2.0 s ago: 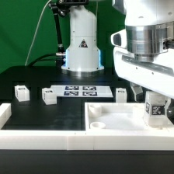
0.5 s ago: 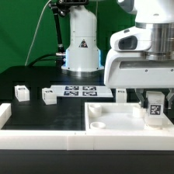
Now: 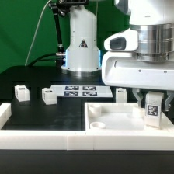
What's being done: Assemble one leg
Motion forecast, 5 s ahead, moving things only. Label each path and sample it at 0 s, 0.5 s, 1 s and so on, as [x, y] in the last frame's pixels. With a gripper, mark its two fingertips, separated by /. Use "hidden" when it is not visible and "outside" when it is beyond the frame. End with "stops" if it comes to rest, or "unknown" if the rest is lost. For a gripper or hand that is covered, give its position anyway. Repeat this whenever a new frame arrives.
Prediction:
gripper: [146, 107]/[161, 109] [148, 106]/[159, 111] [152, 105]/[157, 111] [147, 103]/[167, 114] [142, 105]/[172, 110] [142, 105]/outside [150, 106]/[165, 106] [149, 105]/[165, 107] [151, 105]/[164, 109] [155, 104]/[161, 110] [151, 101]/[169, 113]

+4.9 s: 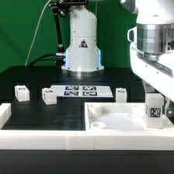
gripper: [153, 102]/[165, 112] [145, 102]/outside [140, 105]/[172, 107] [145, 106]/[165, 106] [147, 106]/[162, 106] [146, 105]/[159, 109] [148, 104]/[154, 109] [145, 103]/[155, 111] [139, 102]/[168, 109] [139, 105]/[172, 107] [136, 108]/[168, 106]

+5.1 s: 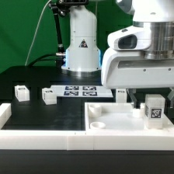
white table leg with tags: [154, 111] [152, 111] [153, 112] [154, 112] [154, 112] [154, 112] [154, 112] [154, 112] [153, 112] [148, 111] [141, 110]
white square tabletop: [127, 118] [126, 118] [127, 118] [127, 118] [127, 118] [127, 118] [127, 118] [127, 118] [126, 118] [121, 117] [114, 116]
gripper: [138, 108]/[166, 107] [144, 108]/[159, 108] [147, 107]/[161, 110] [150, 106]/[159, 110] [152, 105]/[155, 111] [146, 104]/[161, 114] [139, 105]/[168, 112] [137, 107]/[170, 109] [145, 108]/[160, 109] [144, 108]/[159, 110] [135, 106]/[149, 109]

